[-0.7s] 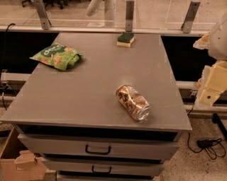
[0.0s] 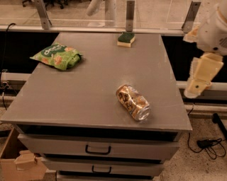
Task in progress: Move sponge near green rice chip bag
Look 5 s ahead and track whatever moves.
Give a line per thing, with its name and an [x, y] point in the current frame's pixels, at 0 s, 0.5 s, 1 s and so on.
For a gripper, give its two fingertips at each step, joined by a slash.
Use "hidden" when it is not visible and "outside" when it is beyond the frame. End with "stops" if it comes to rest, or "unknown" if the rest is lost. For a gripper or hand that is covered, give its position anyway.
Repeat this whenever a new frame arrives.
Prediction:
green and yellow sponge: [126, 40] [126, 40] [126, 40] [126, 40] [126, 40] [126, 40] [126, 40] [126, 40] [126, 39] [125, 36] [124, 29]
robot gripper: [190, 95]/[184, 38] [166, 76]/[166, 34] [142, 57]/[148, 30] [137, 56]/[143, 31] [129, 53]/[135, 32] [121, 49]/[128, 33] [118, 47]/[124, 34] [116, 46]/[122, 34] [118, 45]/[122, 35] [118, 41]/[121, 33] [117, 35]/[120, 27]

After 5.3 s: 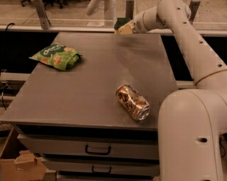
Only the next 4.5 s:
green and yellow sponge: [123, 26] [120, 29] [109, 37] [103, 45] [97, 52] [87, 56] [84, 59] [84, 61] stops
green rice chip bag: [57, 57] [57, 57] [57, 57] [57, 57] [57, 57] [54, 58] [52, 58] [51, 59] stops
robot gripper: [117, 32]/[120, 24] [114, 36]/[116, 27] [105, 45]/[107, 36] [100, 52]/[101, 43] [95, 59]/[95, 49] [86, 63]/[85, 52] [84, 64]/[85, 53] [85, 64]/[89, 51] [94, 59]/[106, 38] [113, 40]/[124, 25]

